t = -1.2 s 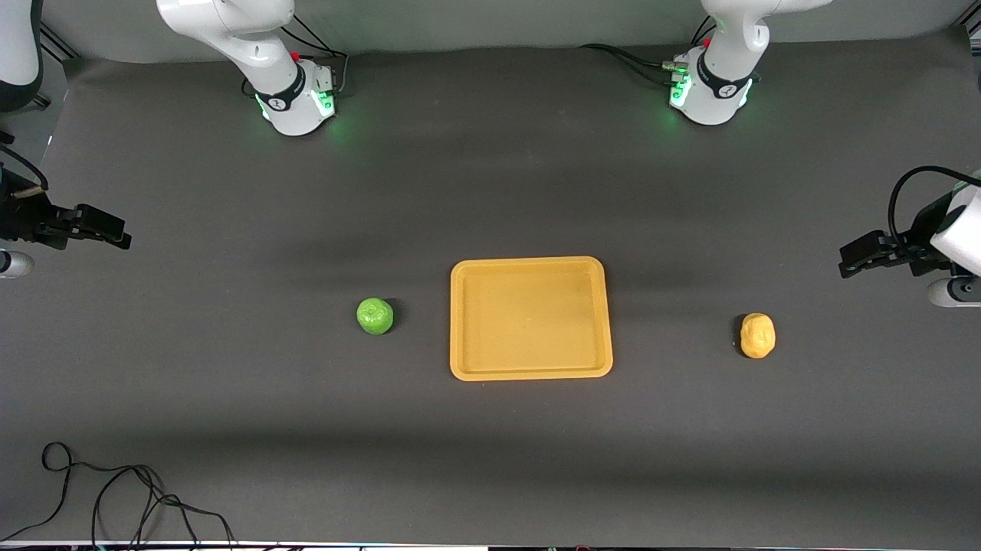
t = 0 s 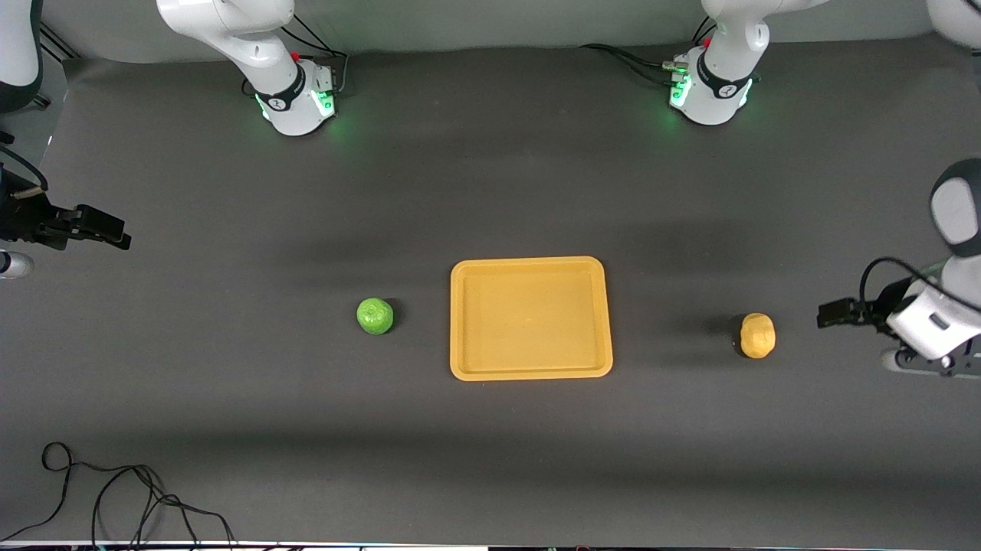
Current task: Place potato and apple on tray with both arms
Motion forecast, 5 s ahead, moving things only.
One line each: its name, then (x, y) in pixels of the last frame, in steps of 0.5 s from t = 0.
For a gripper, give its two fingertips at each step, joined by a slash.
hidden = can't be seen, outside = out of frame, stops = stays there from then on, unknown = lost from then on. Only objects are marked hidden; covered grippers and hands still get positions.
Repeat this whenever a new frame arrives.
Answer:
yellow potato: (757, 335) (757, 335) (757, 335) (748, 328) (649, 330) (595, 329) (585, 326) stops
robot's left gripper: (821, 322)/(876, 327) (768, 338)/(812, 343) (742, 333)/(774, 338) (743, 326)/(771, 328) (623, 334)/(651, 332) (573, 326)/(599, 323) (562, 321)/(602, 318) (598, 322)/(643, 315) (728, 289)/(783, 283) (810, 231)/(873, 230) (830, 230)/(893, 233)
robot's right gripper: (68, 244)/(126, 244) (70, 245)/(128, 245) (72, 247)/(130, 246) (73, 249)/(132, 245) (74, 250)/(132, 246) (132, 267)/(189, 261) (277, 273)/(334, 270) (306, 295)/(356, 292) (340, 310)/(382, 308) (357, 325)/(396, 323) (364, 327)/(392, 326)

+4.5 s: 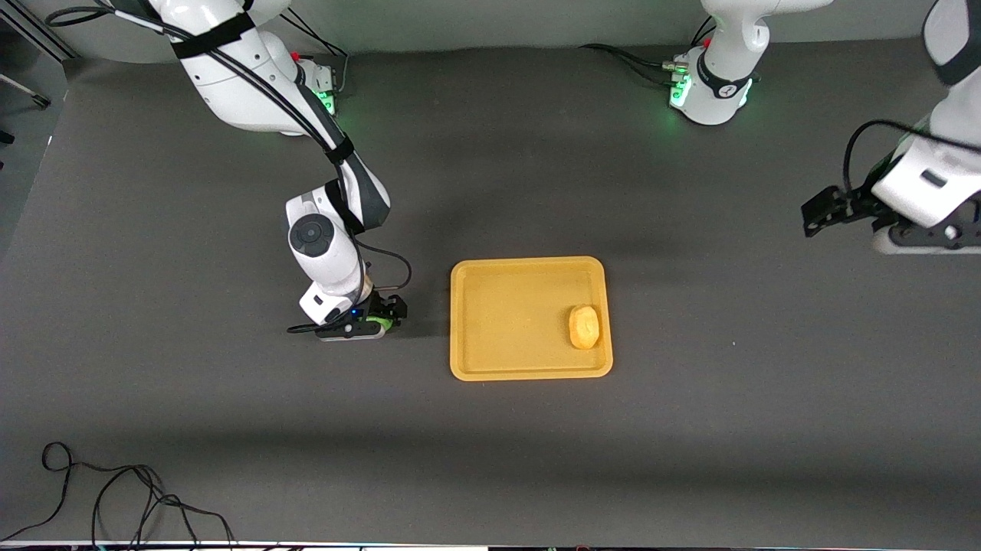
green apple: (374, 315) (374, 315) (365, 308) (385, 289) (458, 282) (526, 292) (525, 312) stops
robot's left gripper: (808, 233)/(871, 231) (830, 230)/(893, 233) (822, 242)/(883, 246) (841, 223)/(908, 228) (844, 232)/(908, 236) (851, 247)/(915, 250) (834, 255)/(896, 261) (825, 256)/(887, 262) (833, 253)/(894, 258) stops
robot's right gripper: (357, 325)/(396, 323) (364, 327)/(393, 326) (350, 321)/(383, 320) (343, 301)/(384, 300) (470, 272)/(509, 275) (503, 300)/(537, 303) (505, 320)/(535, 323) (507, 325)/(538, 327) (499, 321)/(541, 324) (447, 284)/(499, 291) (290, 266)/(351, 267)

